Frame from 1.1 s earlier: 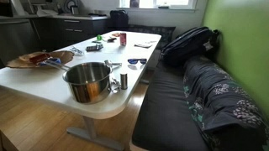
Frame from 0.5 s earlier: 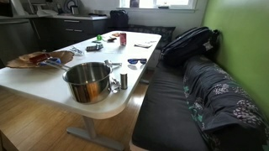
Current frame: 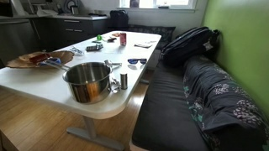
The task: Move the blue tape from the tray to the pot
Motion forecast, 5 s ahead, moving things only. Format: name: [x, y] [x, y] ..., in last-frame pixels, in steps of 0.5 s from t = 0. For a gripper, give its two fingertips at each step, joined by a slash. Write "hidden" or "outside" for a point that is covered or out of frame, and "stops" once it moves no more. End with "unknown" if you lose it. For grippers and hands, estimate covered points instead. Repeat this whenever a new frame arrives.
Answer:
gripper: [6, 17]/[2, 9] [27, 13]/[18, 9] [50, 9]/[31, 9] [51, 10]/[30, 11] [61, 36]/[42, 37] [54, 58]/[35, 59] [58, 57]/[42, 59] [63, 55]/[48, 56] [65, 59]/[52, 59] [66, 60]/[56, 60] [62, 60]/[60, 60]

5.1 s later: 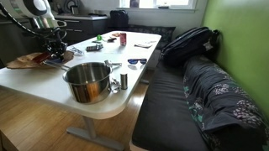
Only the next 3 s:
blue tape roll: [53, 62] [60, 54] [57, 51] [62, 49] [72, 57] [83, 65] [91, 71]
dark red tool: [42, 57] [47, 58] stops
gripper: [63, 59]/[61, 59] [69, 49]/[68, 50] [58, 53]/[57, 54] [67, 43]/[67, 44] [74, 57]/[75, 57] [77, 76]/[79, 75] [84, 77]/[87, 75]

